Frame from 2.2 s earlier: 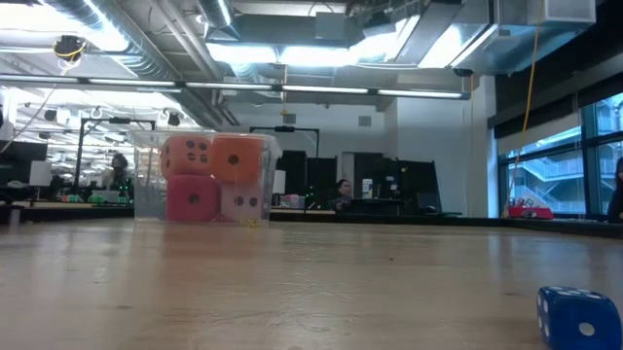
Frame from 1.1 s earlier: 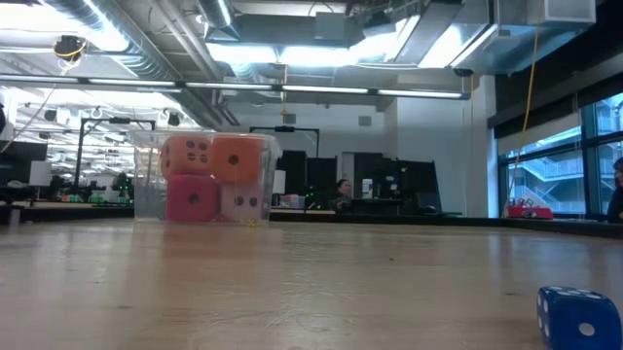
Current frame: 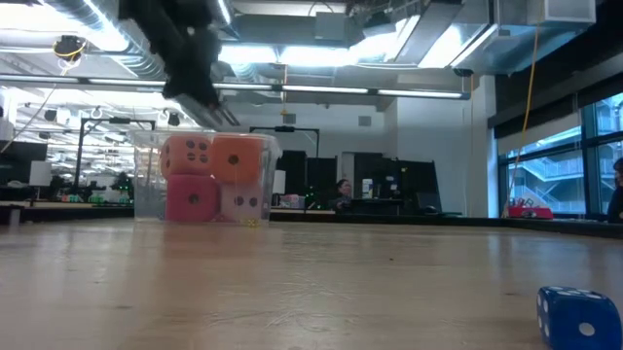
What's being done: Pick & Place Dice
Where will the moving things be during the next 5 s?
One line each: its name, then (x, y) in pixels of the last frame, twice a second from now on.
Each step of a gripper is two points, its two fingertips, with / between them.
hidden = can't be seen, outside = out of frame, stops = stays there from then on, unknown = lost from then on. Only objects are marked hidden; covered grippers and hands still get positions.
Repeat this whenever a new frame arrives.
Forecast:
robot's left gripper: (217, 103)/(217, 102) (202, 135)/(203, 134) (200, 136)/(202, 135) (201, 137)/(206, 132) (230, 44)/(233, 25) outside outside outside outside outside outside
robot's right gripper: outside outside outside outside outside outside/(430, 15) (585, 161)/(620, 228) (484, 206)/(549, 251) (557, 284)/outside (532, 330)/outside (493, 322)/(546, 341)

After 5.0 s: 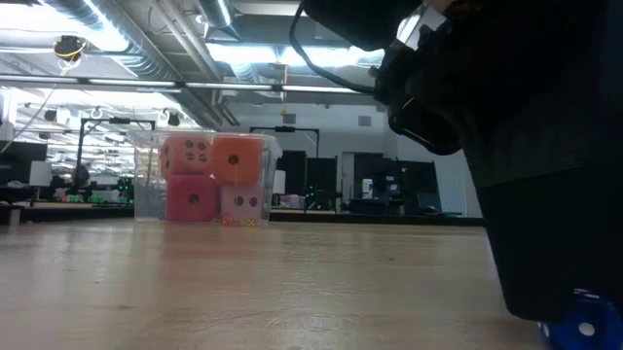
small blue die: (580, 320) (548, 315) (500, 304) (386, 270) (315, 244) (312, 238) (313, 238) (313, 238) (313, 238) (311, 237) (307, 233)
robot's right gripper: (493, 322)/(546, 341) (506, 329)/(548, 343) (473, 319)/(498, 328) (365, 281)/(385, 288) (304, 248)/(315, 252) (298, 238)/(323, 246) (297, 237)/(327, 247) (304, 239)/(332, 248) (302, 238)/(330, 247) (307, 239)/(325, 245) (303, 239)/(311, 242)

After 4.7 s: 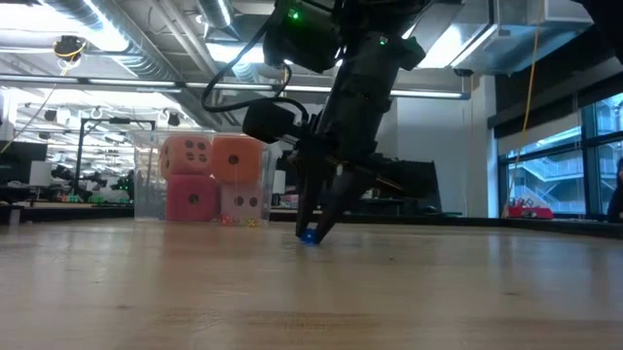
robot's left gripper: outside outside outside outside outside outside outside outside outside outside (233, 67)/(234, 66)
robot's right gripper: (302, 237)/(314, 242) (299, 232)/(308, 236) (263, 41)/(271, 51) outside outside outside outside outside outside outside outside

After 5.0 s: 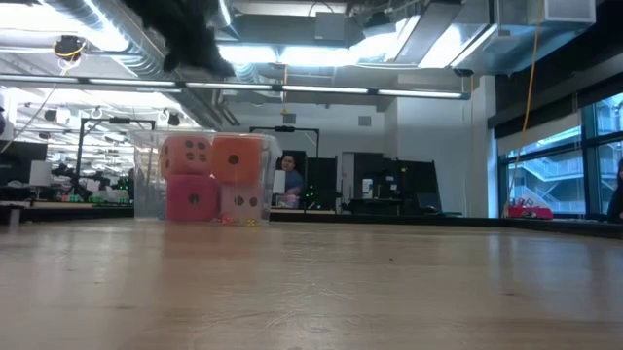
robot's left gripper: (233, 67)/(234, 66) (214, 138)/(214, 138) (214, 133)/(218, 130) (202, 128)/(212, 119) (216, 26)/(215, 6) (165, 33)/(160, 12) (170, 65)/(165, 50) (163, 117)/(158, 108) (170, 124)/(165, 121) (177, 101)/(172, 96) (178, 92)/(174, 87)
robot's right gripper: outside outside outside outside outside (486, 27)/(493, 49) (476, 43)/(473, 70) (474, 79)/(471, 94) (474, 126)/(473, 128) (472, 121)/(471, 123) (466, 108)/(465, 109)

